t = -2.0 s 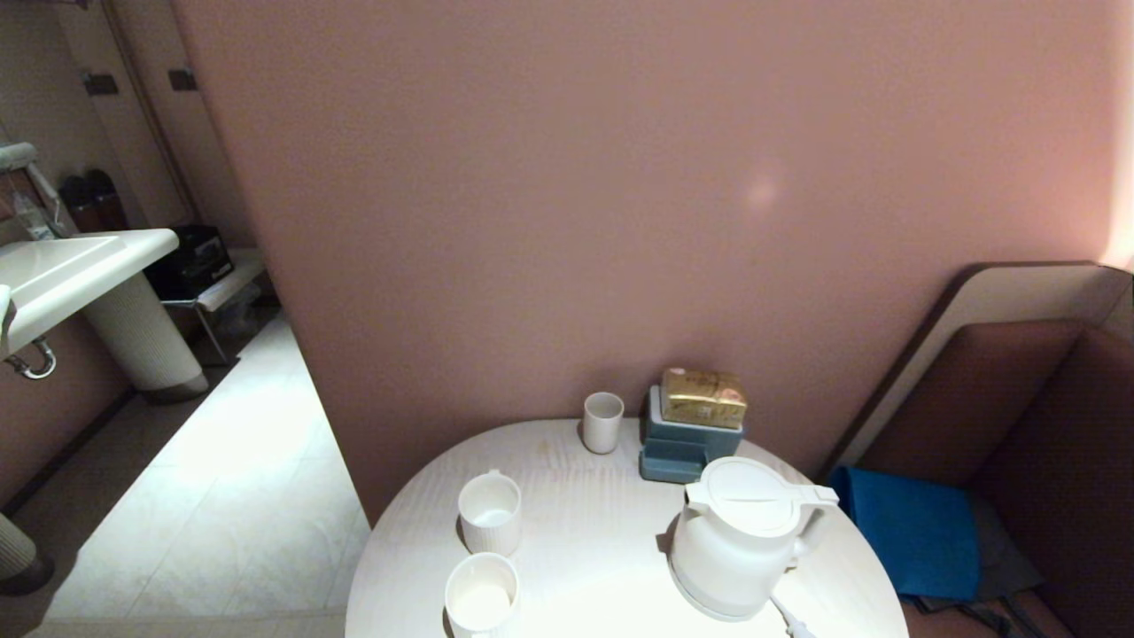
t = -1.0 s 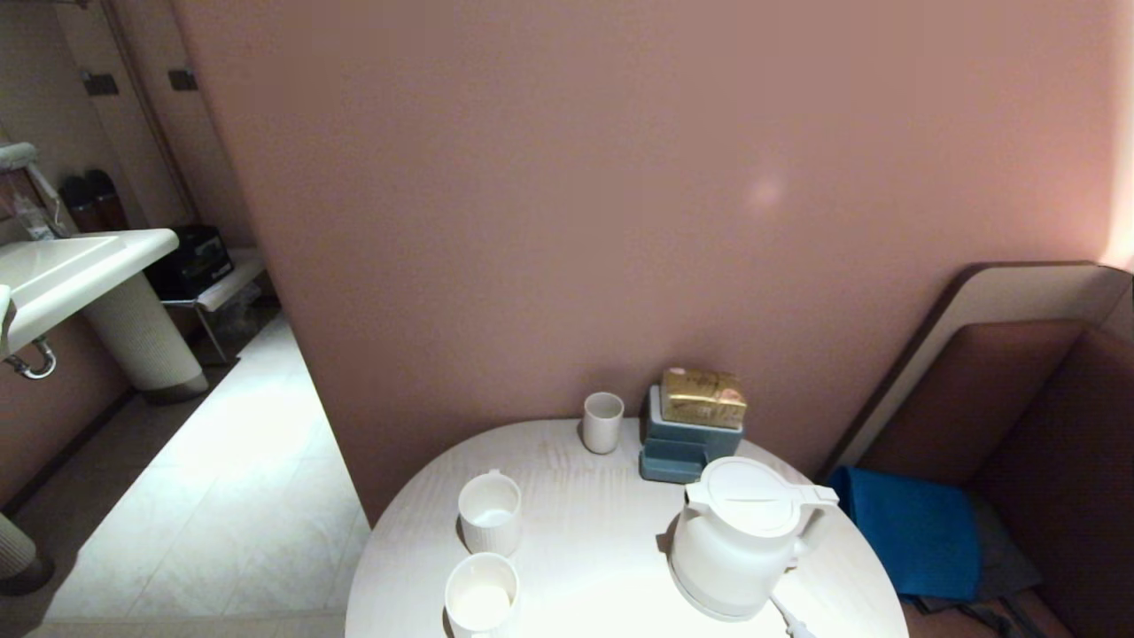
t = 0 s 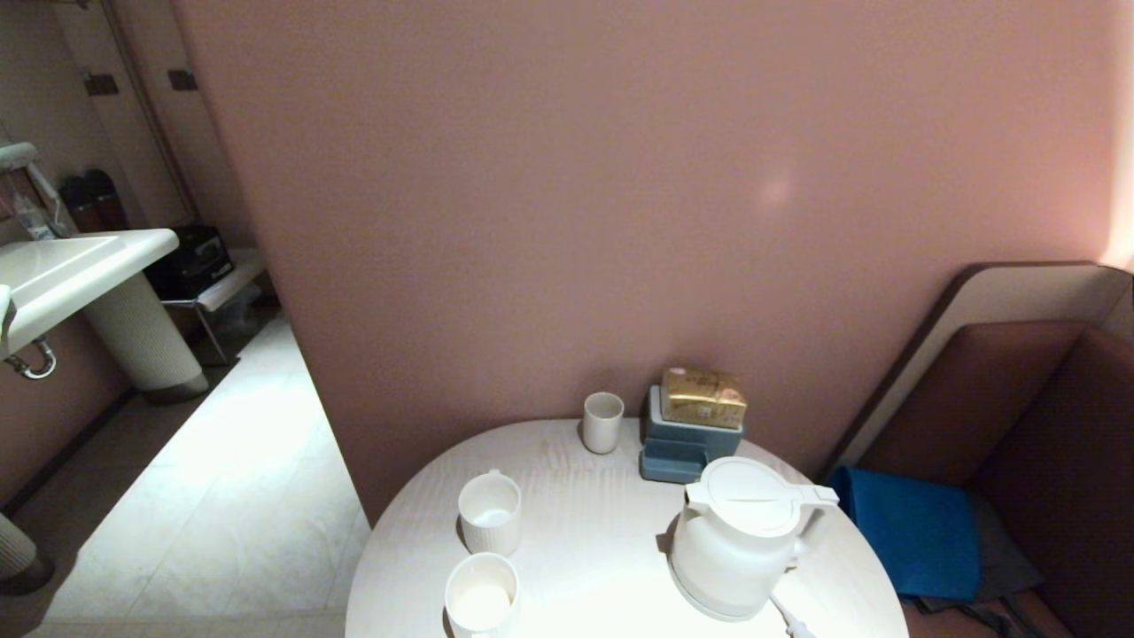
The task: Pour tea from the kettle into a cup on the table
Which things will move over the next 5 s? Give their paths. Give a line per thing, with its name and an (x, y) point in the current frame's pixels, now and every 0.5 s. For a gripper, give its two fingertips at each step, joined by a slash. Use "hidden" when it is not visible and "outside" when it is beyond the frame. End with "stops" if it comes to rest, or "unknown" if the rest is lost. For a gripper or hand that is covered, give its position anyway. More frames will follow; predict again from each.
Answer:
white electric kettle: (741, 539) (745, 531) (750, 518) (756, 502) (764, 488) stops
round kettle base: (718, 578) (720, 572) (724, 561) (730, 547) (736, 532) stops
white power plug: (803, 634) (810, 632) (819, 625) (830, 616) (841, 607) stops
robot's right gripper: outside outside outside outside outside outside outside (1013, 497)/(1016, 497) (899, 519)/(902, 519) (881, 499)/(902, 496) (852, 482)/(905, 474)

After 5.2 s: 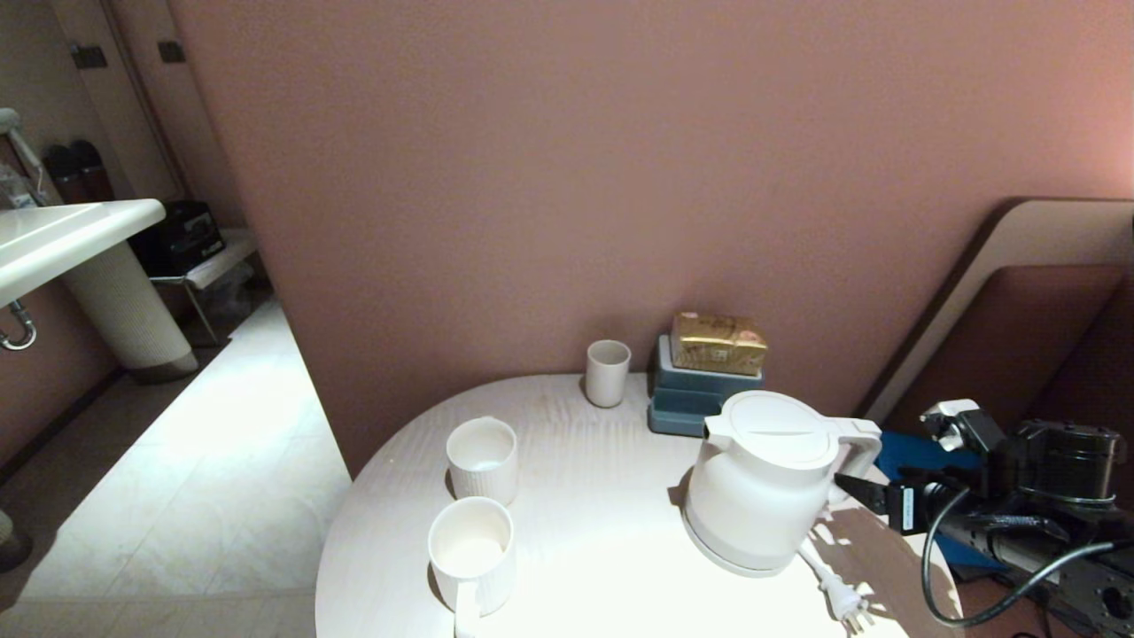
white electric kettle: (767, 482) (767, 482) (767, 482) (767, 482) (767, 482) (768, 481) (774, 477) (779, 476) (774, 479) (770, 460) (740, 438)
white power plug: (845, 603) (845, 603) (845, 603) (845, 603) (845, 603) (846, 603) (841, 607) (823, 621) (804, 632) stops
robot's right gripper: (841, 471)/(899, 463) (820, 446)/(882, 440) (816, 442)/(878, 437) (817, 446)/(875, 441) (815, 443)/(877, 437) (821, 440)/(878, 436) (843, 424)/(854, 423) (838, 425)/(848, 424) (831, 421)/(842, 420) (840, 398)/(852, 398) (839, 367)/(852, 367)

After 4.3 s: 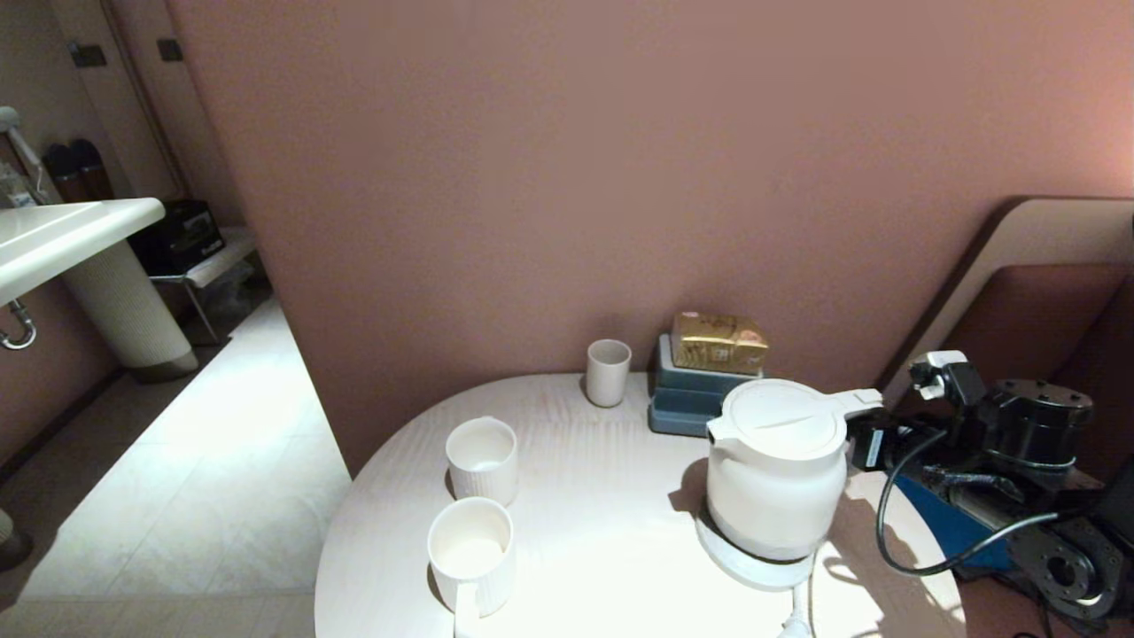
white electric kettle: (780, 468) (750, 445) (720, 423) (675, 413) (610, 426) (577, 430) (573, 424) (576, 419) (572, 425) stops
robot's right gripper: (839, 401)/(851, 400) (839, 382)/(852, 382) (823, 335)/(837, 336) (734, 327)/(749, 326) (668, 344)/(683, 342) (630, 344)/(645, 341) (625, 334)/(640, 331) (620, 328)/(635, 323) (612, 332)/(626, 325) (607, 334)/(621, 328) (602, 330)/(616, 324)

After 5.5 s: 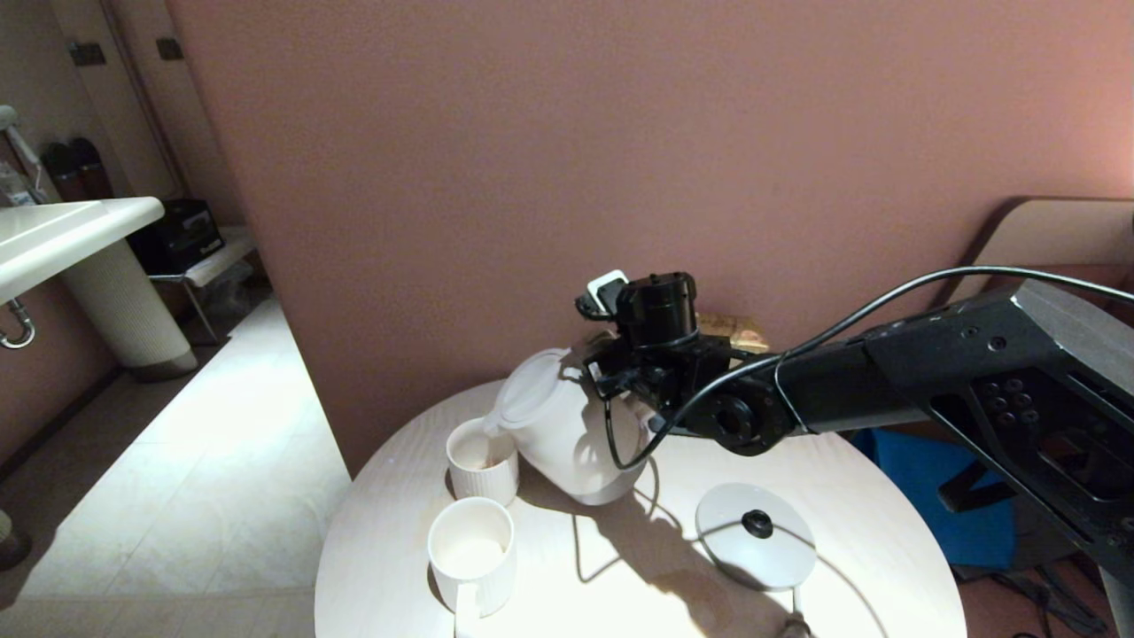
white electric kettle: (569, 424) (571, 421) (572, 421) (572, 422) (572, 422) (574, 425) (577, 431) (586, 456) (589, 490) (583, 507) (577, 509)
robot's right gripper: (605, 334)/(618, 328) (604, 330)/(618, 323) (604, 330)/(617, 323) (605, 330)/(618, 322) (604, 329)/(617, 322) (604, 331)/(618, 325) (618, 346)/(632, 343) (647, 365)/(662, 363) (649, 394)/(666, 390) (646, 401)/(663, 397) (633, 398)/(650, 392)

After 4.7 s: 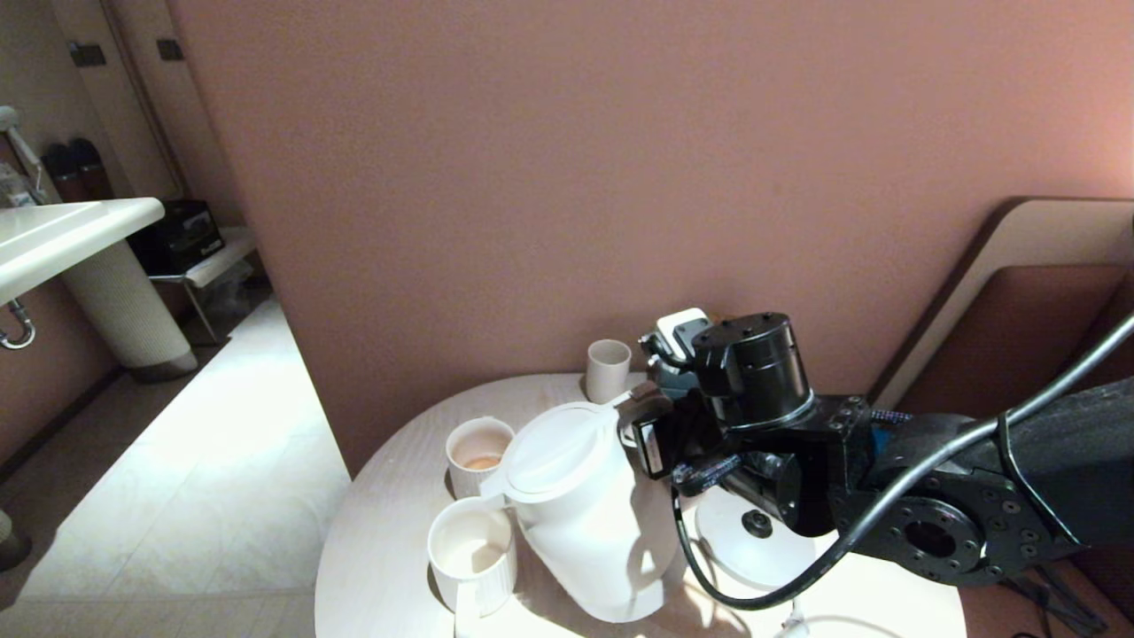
white electric kettle: (583, 509) (575, 509) (571, 503) (570, 498) (575, 495) (581, 494) stops
robot's right gripper: (643, 400)/(660, 394) (626, 399)/(643, 393) (615, 392)/(631, 384) (608, 386)/(624, 377) (609, 385)/(624, 375) stops

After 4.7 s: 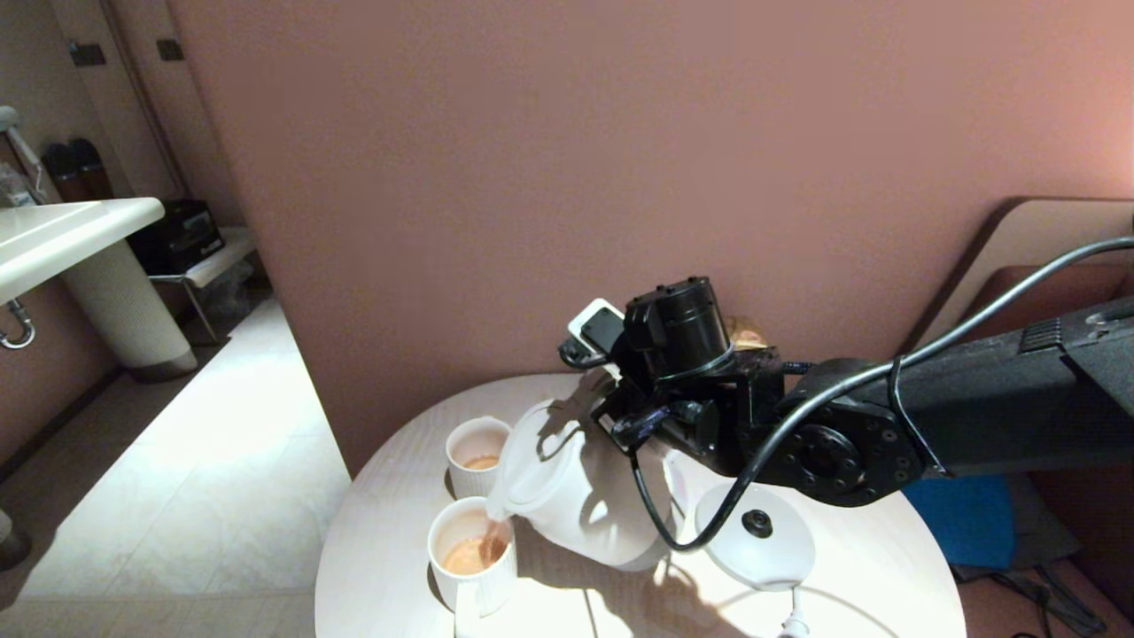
white electric kettle: (583, 482) (581, 490) (579, 498) (580, 505) (609, 495) (674, 473) (735, 469) (761, 468) (770, 472) (778, 480) (783, 490)
robot's right gripper: (610, 376)/(623, 364) (614, 389)/(627, 378) (618, 397)/(633, 389) (627, 411)/(643, 406) (668, 400)/(684, 398) (740, 391)/(755, 392) (808, 392)/(822, 394) (836, 396)/(850, 399) (835, 413)/(849, 416) (846, 430)/(859, 432) (853, 446)/(866, 448)

